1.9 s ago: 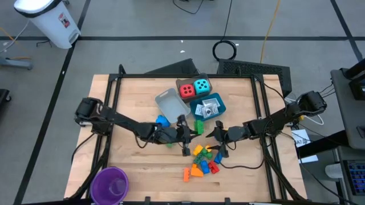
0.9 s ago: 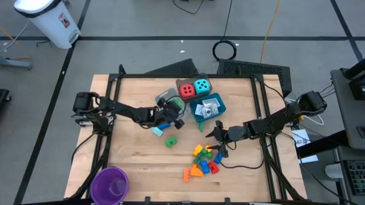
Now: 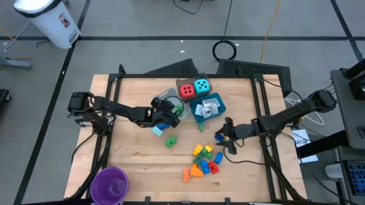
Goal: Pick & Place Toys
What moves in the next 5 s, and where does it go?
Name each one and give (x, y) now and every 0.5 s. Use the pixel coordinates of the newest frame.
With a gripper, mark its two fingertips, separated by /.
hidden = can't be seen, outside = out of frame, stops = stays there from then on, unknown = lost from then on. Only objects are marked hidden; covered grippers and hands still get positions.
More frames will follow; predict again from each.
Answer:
yellow block: (226, 136) (227, 133) (228, 134) hidden (240, 134) (240, 134) (240, 133) (234, 134) (225, 135) (216, 137) (211, 137)
robot's left gripper: (171, 103)/(178, 110) (171, 105)/(178, 112) (171, 105)/(178, 112) (171, 105)/(178, 112) (171, 105)/(178, 112) (171, 105)/(178, 112) (172, 106)/(179, 113) (172, 106)/(179, 113) (172, 107)/(179, 113) (189, 117)/(192, 126) (200, 128)/(203, 138)
robot's right gripper: (216, 143)/(215, 134) (223, 136)/(225, 129) (226, 133)/(229, 127) (223, 132)/(224, 127) (216, 133)/(215, 128) (219, 141)/(219, 132) (236, 131)/(242, 124) (240, 132)/(245, 125) (237, 132)/(239, 130) (218, 138)/(218, 135) (212, 139)/(212, 135)

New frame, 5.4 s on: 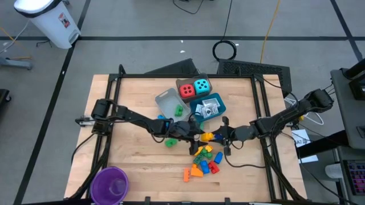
green arch block: (179, 110) (179, 110) (179, 110) hidden (175, 112) (174, 113) (174, 113) (172, 115) (172, 117) (174, 119) (171, 121)
yellow block: (207, 137) (207, 137) (200, 127) (186, 115) (174, 114) (168, 116) (166, 120) (165, 122) (166, 123) (165, 123) (161, 122)
blue sloped block: (163, 121) (163, 121) (163, 121) hidden (157, 121) (157, 121) (156, 122) (155, 123) (154, 123) (154, 122) hidden
dark blue block: hidden hidden hidden hidden (160, 128) (159, 128) (159, 128) (158, 129) (156, 129) (154, 129) (151, 130)
clear plastic container: (173, 106) (173, 106) (173, 106) (172, 106) (171, 108) (170, 108) (169, 109) (169, 110) (170, 111) (172, 113) (171, 115)
robot's left gripper: (206, 133)/(208, 143) (207, 136)/(208, 141) (203, 124)/(204, 128) (183, 110)/(186, 114) (172, 107)/(179, 112) (175, 105)/(183, 113) (155, 109)/(164, 115) (151, 112)/(162, 117) (158, 108)/(168, 113) (159, 109)/(168, 116) (150, 114)/(160, 119)

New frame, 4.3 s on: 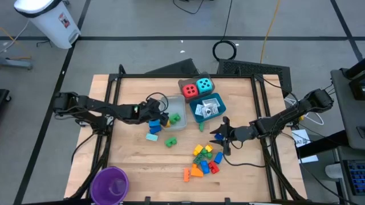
green arch block: (175, 118) (172, 120) (169, 122) (166, 123) (168, 123) (174, 125) (175, 126) (177, 124) (178, 115) (177, 109) (177, 109)
yellow block: (167, 123) (163, 122) (159, 121) (156, 121) hidden (165, 128) (165, 128) (168, 128) (171, 120) (171, 114) (171, 114)
dark blue block: (155, 129) (152, 130) (150, 130) (148, 130) (148, 130) (148, 130) hidden hidden (156, 132) stops
clear plastic container: (173, 113) (171, 114) (170, 116) (169, 117) (172, 117) (175, 120) (176, 120) (176, 119) (176, 110) (176, 104) (176, 104)
robot's left gripper: (160, 107)/(169, 113) (152, 115)/(161, 121) (150, 112)/(161, 117) (144, 114)/(155, 117) (151, 118)/(161, 121) (160, 122)/(168, 128) (141, 119)/(152, 123) (155, 128)/(164, 134) (163, 118)/(172, 125) (158, 118)/(166, 124) (142, 116)/(153, 120)

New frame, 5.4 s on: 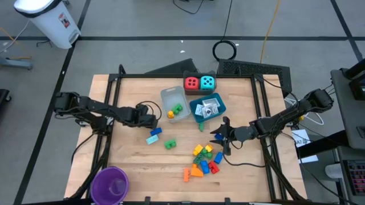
blue sloped block: hidden hidden hidden hidden (167, 114) (177, 109) (182, 112) stops
robot's left gripper: (140, 117)/(152, 121) (144, 117)/(154, 121) (144, 117)/(154, 122) (152, 116)/(160, 122) (168, 113)/(175, 121) (171, 101)/(179, 110) (174, 113)/(181, 122) (157, 128)/(164, 138) (151, 128)/(159, 138) (149, 130)/(157, 140) (149, 135)/(156, 145)

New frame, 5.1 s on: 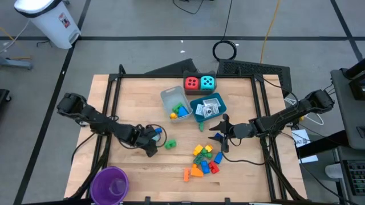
green arch block: (177, 108) (177, 108) (177, 108) (177, 108) (177, 108) (177, 108) (173, 112) (172, 113) (172, 113) (174, 111) (175, 108)
yellow block: (173, 116) (173, 116) (173, 116) hidden hidden hidden hidden (169, 123) (169, 123) (173, 121) (175, 119)
light blue block: (155, 138) (164, 132) (173, 126) (176, 111) (175, 101) (174, 101) hidden (163, 112) (163, 112) (164, 111) (165, 109)
clear plastic container: (176, 104) (176, 104) (176, 104) (176, 104) (176, 104) (176, 104) (171, 109) (170, 110) (169, 110) (171, 109) (173, 107)
robot's left gripper: (150, 136)/(156, 146) (151, 140)/(155, 146) (167, 134)/(169, 138) (176, 107)/(179, 111) (175, 102)/(178, 106) (173, 102)/(179, 108) (167, 117)/(173, 124) (165, 119)/(171, 127) (148, 117)/(157, 123) (157, 117)/(165, 122) (160, 111)/(168, 116)

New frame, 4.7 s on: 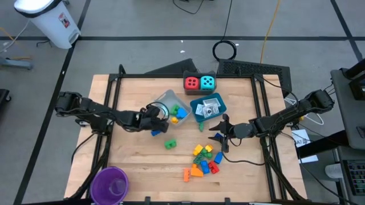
dark blue block: (156, 132) (156, 132) (157, 131) (159, 129) (161, 128) (163, 128) hidden hidden hidden (176, 105) (179, 104)
robot's left gripper: (160, 114)/(168, 119) (156, 115)/(164, 120) (154, 131)/(159, 139) (156, 127)/(162, 135) (158, 125)/(164, 134) (157, 124)/(163, 132) (162, 125)/(168, 133) (161, 129)/(164, 134) (169, 121)/(171, 124) (178, 102)/(180, 105) (173, 98)/(181, 105)

